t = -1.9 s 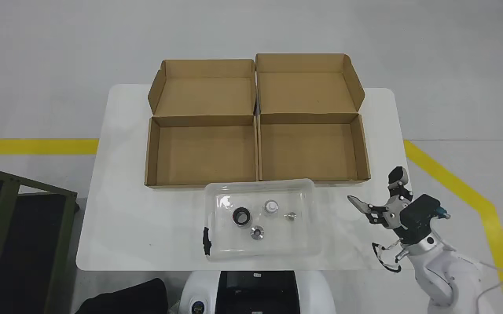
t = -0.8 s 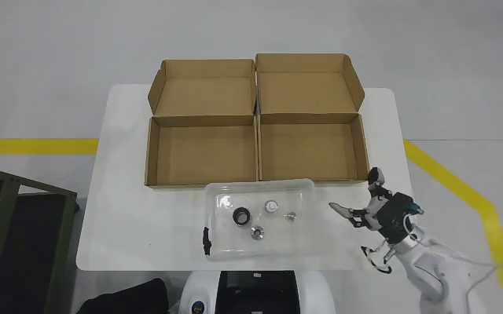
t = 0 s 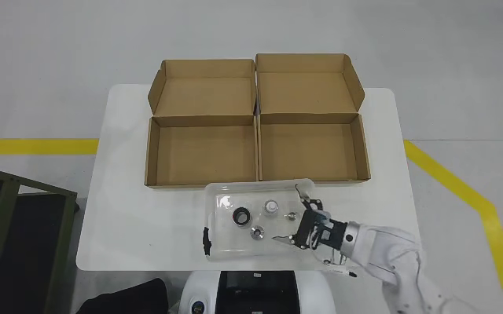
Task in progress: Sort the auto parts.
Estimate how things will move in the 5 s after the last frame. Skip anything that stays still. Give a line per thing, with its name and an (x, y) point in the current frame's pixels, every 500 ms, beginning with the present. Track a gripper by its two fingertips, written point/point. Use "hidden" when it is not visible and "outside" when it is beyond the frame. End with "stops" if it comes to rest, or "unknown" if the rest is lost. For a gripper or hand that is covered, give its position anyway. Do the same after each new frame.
white bottle with teal label: (271, 207) (271, 207) (271, 207) (271, 207) (273, 209) (270, 206) (270, 186) (285, 168) (299, 157) (287, 154) (283, 148)
robot's right gripper: (273, 240)/(293, 187) (263, 240)/(280, 189) (262, 224)/(273, 194) (264, 213)/(269, 199) (266, 214)/(271, 198) (260, 211)/(266, 193) (259, 195)/(268, 175) (281, 171)/(293, 149) (297, 165)/(312, 140) (275, 163)/(287, 142) (269, 152)/(280, 139)

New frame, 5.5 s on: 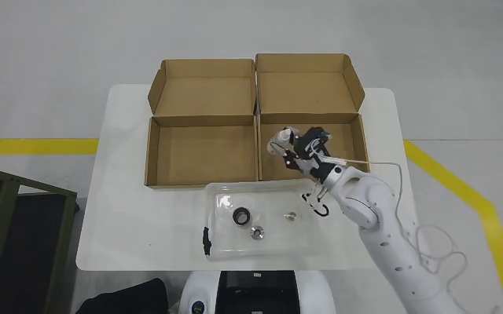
small yellowish part with metal tip: (291, 217) (291, 217) (291, 217) (291, 217) (291, 217) hidden (291, 217) (291, 217) (285, 216) (267, 201) (268, 171)
robot's right gripper: (272, 142)/(282, 132) (270, 141)/(280, 132) (269, 145)/(280, 135) (264, 162)/(295, 127) (270, 217)/(286, 163) (283, 238)/(291, 186) (286, 238)/(290, 193) (288, 226)/(290, 201) (284, 219)/(285, 214) (260, 202)/(262, 197) (262, 174)/(265, 168)

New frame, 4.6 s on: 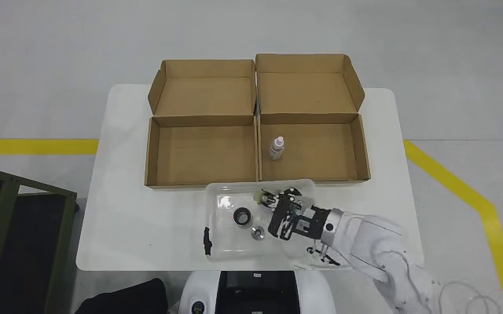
small yellowish part with metal tip: (263, 198) (269, 164) (287, 136) (291, 129) (282, 142) (302, 150) (307, 152) (300, 151) (296, 151) stops
robot's right gripper: (260, 198)/(262, 192) (265, 165)/(269, 158) (283, 133)/(288, 126) (293, 127)/(299, 119) (278, 145)/(281, 139) (296, 147)/(299, 142) (304, 153)/(307, 149) (297, 153)/(299, 149) (293, 157)/(297, 150) (286, 162)/(300, 139) (284, 178)/(305, 137)

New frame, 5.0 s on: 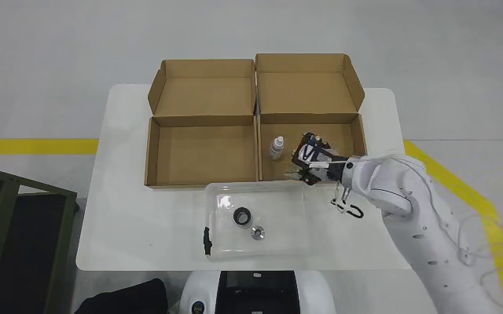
silver metal bushing: (258, 233) (258, 233) (258, 233) (258, 233) (258, 233) (258, 233) (255, 232) (257, 218) (262, 195) (277, 170) (292, 146)
robot's right gripper: (284, 178)/(305, 137) (271, 227)/(282, 175) (266, 237)/(270, 196) (268, 240)/(270, 203) (264, 243)/(264, 210) (256, 246)/(255, 222) (253, 242)/(252, 226) (253, 226)/(254, 209) (253, 203)/(259, 183) (267, 173)/(276, 152) (283, 154)/(295, 130)

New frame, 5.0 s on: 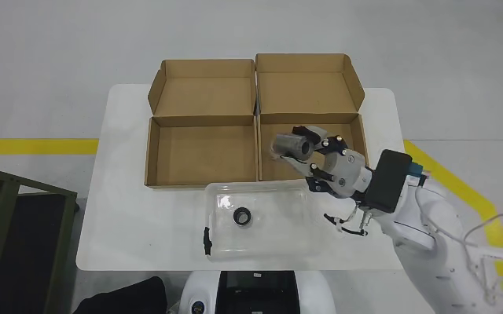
silver metal bushing: (292, 146) (288, 152) (246, 166) (222, 166) hidden hidden hidden hidden hidden hidden (210, 160)
robot's right gripper: (283, 154)/(295, 130) (279, 159)/(289, 135) (237, 173)/(244, 152) (214, 173)/(221, 156) (202, 163)/(209, 149) (200, 163)/(206, 150) (203, 165)/(208, 153) (198, 174)/(213, 140) (191, 178)/(207, 129) (214, 215)/(221, 157) (230, 241)/(230, 185)

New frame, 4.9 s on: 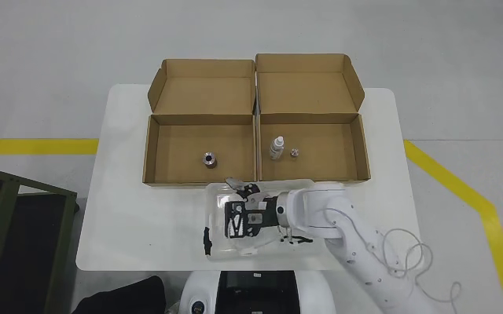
black cylindrical sleeve: hidden (242, 217) (242, 217) (240, 216) (237, 215) (244, 196) (263, 170) (293, 147) (298, 142) (274, 152) (248, 164)
robot's right gripper: (229, 238)/(229, 181) (236, 241)/(236, 187) (239, 239)/(240, 193) (236, 227)/(236, 205) (232, 229)/(233, 205) (235, 211)/(237, 184) (256, 184)/(263, 151) (289, 157)/(303, 121) (300, 154)/(315, 117) (265, 166)/(275, 135) (235, 182)/(242, 155)

